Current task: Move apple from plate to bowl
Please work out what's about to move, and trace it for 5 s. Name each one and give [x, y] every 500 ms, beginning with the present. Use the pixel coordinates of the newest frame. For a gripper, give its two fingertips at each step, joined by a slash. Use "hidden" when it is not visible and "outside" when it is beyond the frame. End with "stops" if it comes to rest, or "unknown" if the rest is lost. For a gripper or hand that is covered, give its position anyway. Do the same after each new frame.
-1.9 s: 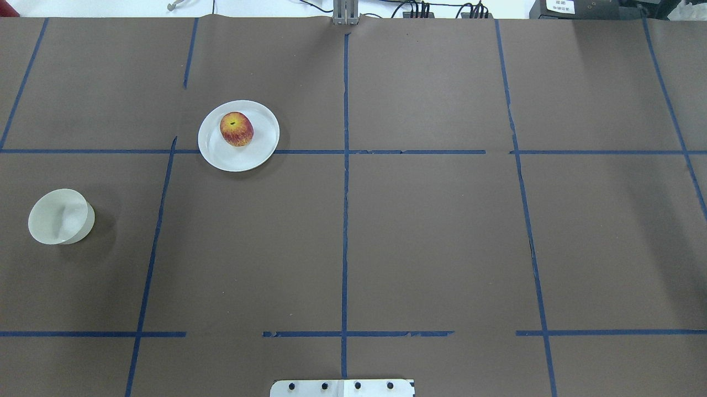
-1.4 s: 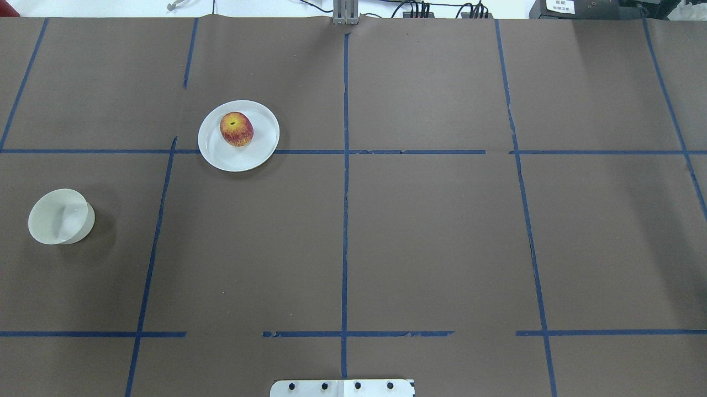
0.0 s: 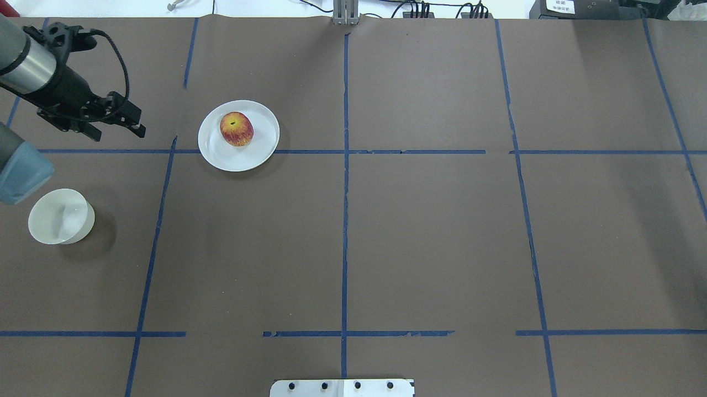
red-yellow apple: [236, 129] [236, 129] [236, 129] [236, 129] [235, 128] [228, 127] [162, 126] [76, 187] [54, 209] [54, 216] [57, 223]
robot's left gripper: [125, 141]/[167, 137] [168, 130]/[209, 125] [203, 120]/[242, 111] [216, 131]/[253, 123] [219, 139]/[254, 132] [215, 113]/[243, 107] [149, 133]/[180, 129] [57, 196]/[92, 195] [40, 215]/[74, 214] [40, 221]/[73, 221] [46, 226]/[79, 226]

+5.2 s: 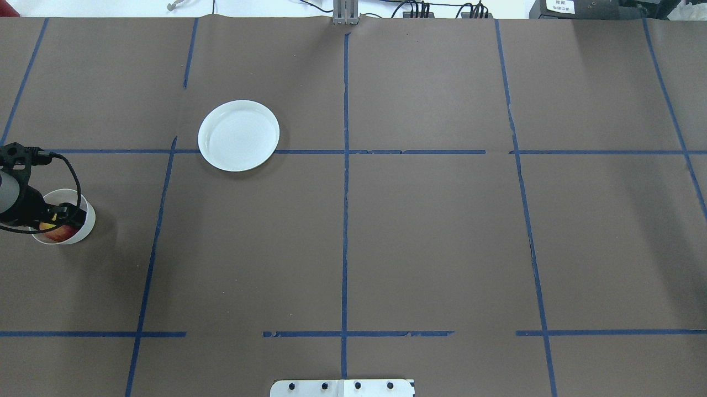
robot's left gripper: [43, 225]/[83, 225] [32, 224]/[77, 225] outside/[10, 220] outside outside outside outside outside outside outside outside

